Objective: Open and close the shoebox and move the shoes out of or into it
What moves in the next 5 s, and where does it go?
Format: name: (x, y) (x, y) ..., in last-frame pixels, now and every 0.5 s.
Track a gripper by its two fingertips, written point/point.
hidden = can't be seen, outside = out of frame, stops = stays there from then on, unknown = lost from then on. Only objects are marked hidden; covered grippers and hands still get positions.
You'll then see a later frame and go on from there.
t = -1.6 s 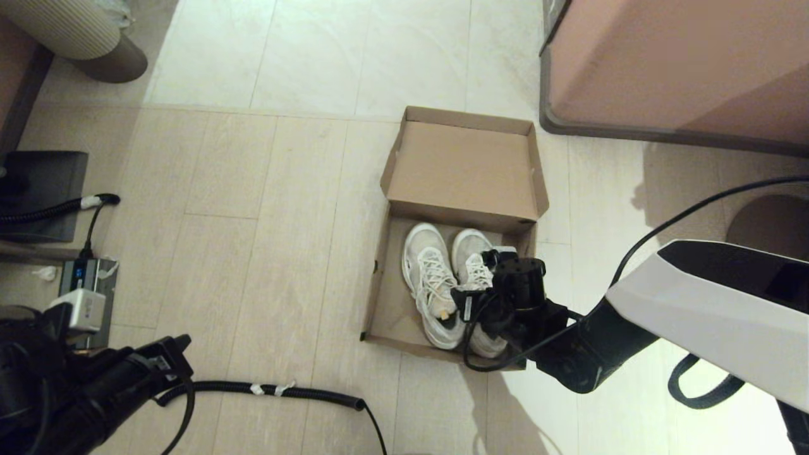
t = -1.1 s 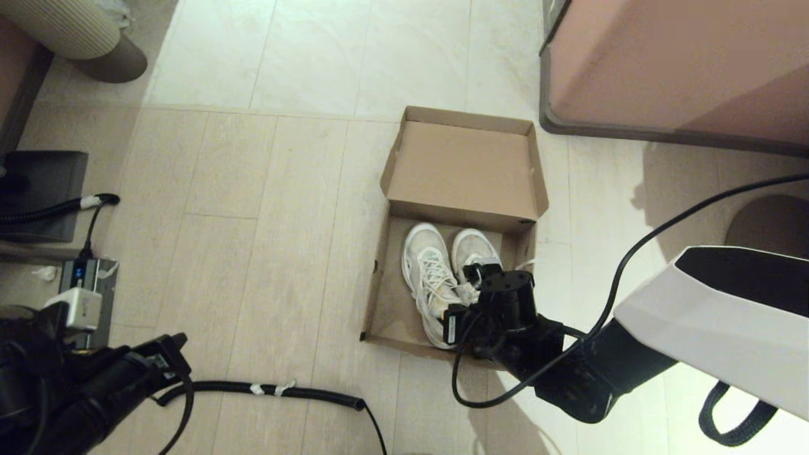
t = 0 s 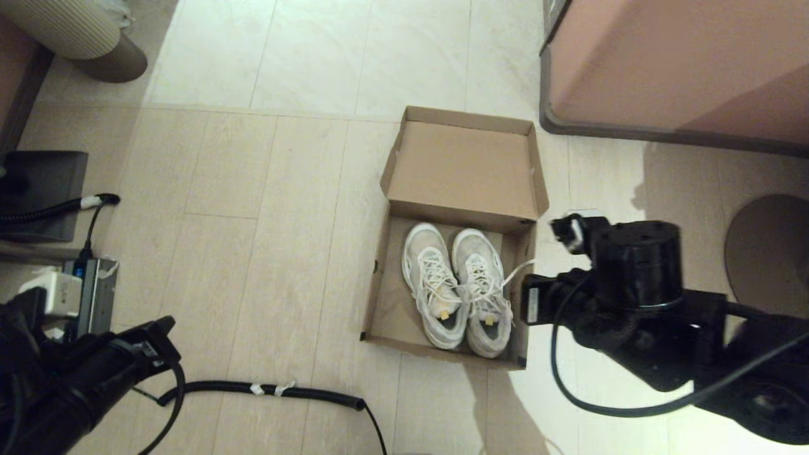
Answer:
brown cardboard shoebox: (456, 240) (456, 240) (456, 240) (456, 240) (456, 240) (456, 240) (456, 241) (448, 246) stops
robot's left gripper: (164, 323)/(166, 323) (224, 255)/(226, 255) (329, 232)/(331, 232) (379, 241)/(381, 241) (392, 257)/(394, 257) (386, 302)/(388, 302) (390, 332)/(392, 333) (384, 376)/(386, 377) (385, 386)/(386, 386) (389, 322)/(391, 322) (361, 275)/(363, 275)
robot's right gripper: (528, 276)/(530, 276) (621, 248)/(623, 249) (563, 222)/(565, 222) (545, 235)/(546, 235) (539, 240)/(541, 240) (534, 238)/(535, 238) (541, 233)/(543, 233) (546, 232)/(547, 232) (541, 248)/(543, 248) (532, 240)/(534, 240) (540, 230)/(542, 230)

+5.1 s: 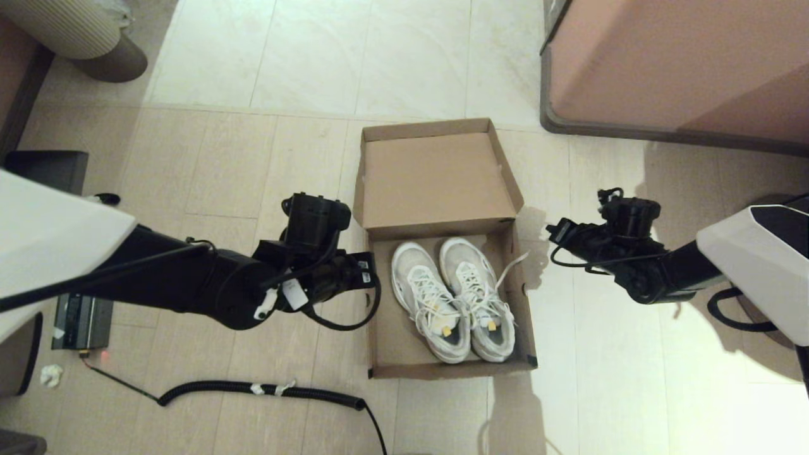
brown cardboard shoebox: (442, 249) (442, 249) (442, 249) (442, 249) (438, 253) (435, 261) stops
robot's left gripper: (357, 270)/(359, 270) (354, 269)/(356, 269) (348, 272)/(350, 272) (346, 279)/(347, 278) (342, 274)/(344, 274) (338, 262)/(340, 262) (310, 220)/(312, 220) (315, 181)/(316, 180) (337, 210)/(338, 209) (354, 224)/(355, 223) (364, 226)/(365, 226)
robot's right gripper: (549, 225)/(550, 226) (544, 208)/(545, 209) (521, 208)/(522, 209) (514, 210)/(514, 211) (507, 215)/(507, 215) (506, 231)/(506, 232) (517, 233)/(518, 234) (528, 226)/(529, 227) (516, 215)/(517, 216) (507, 211)/(507, 212) (499, 212)/(499, 213)

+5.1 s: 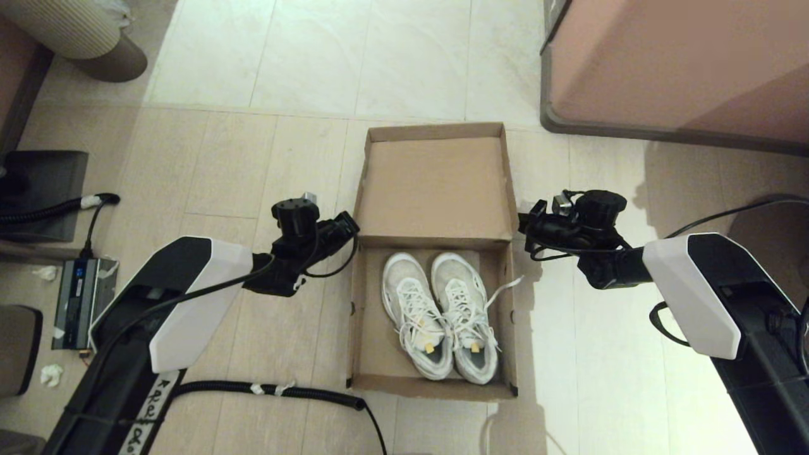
brown cardboard shoebox: (434, 263) (438, 251) (449, 226) (458, 214) (460, 216) (461, 218) (461, 225) (460, 253) (452, 284) (441, 310) (441, 310)
robot's left gripper: (365, 226)/(366, 225) (370, 225)/(370, 224) (373, 220)/(374, 219) (372, 209)/(373, 208) (371, 183)/(372, 182) (356, 135)/(357, 134) (309, 44)/(310, 43) (336, 73)/(336, 71) (400, 89)/(400, 87) (435, 143)/(435, 141) (361, 238)/(363, 237)
robot's right gripper: (498, 211)/(498, 212) (498, 206)/(498, 207) (502, 200)/(502, 202) (518, 175)/(517, 176) (532, 144)/(531, 146) (543, 127)/(542, 129) (549, 124)/(548, 126) (552, 150)/(551, 153) (566, 203)/(565, 205) (576, 208)/(575, 210) (534, 251)/(535, 252)

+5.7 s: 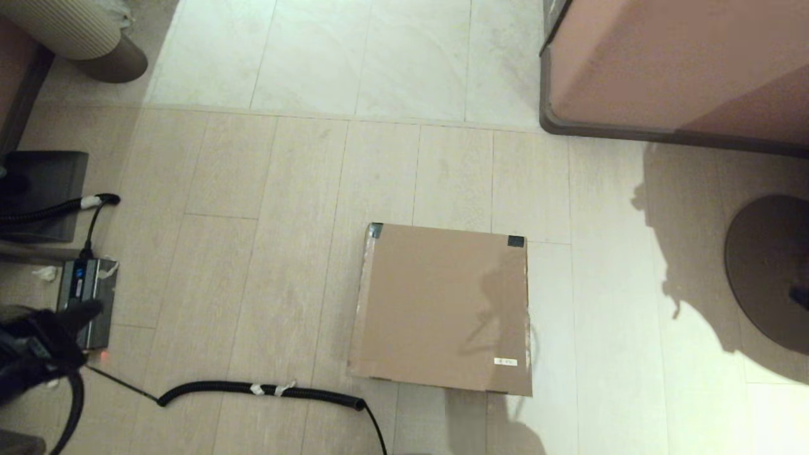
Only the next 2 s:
robot's left gripper: (93, 306)/(96, 306) (89, 428)/(92, 427) outside outside outside
robot's right gripper: (790, 284)/(792, 284) outside outside outside outside

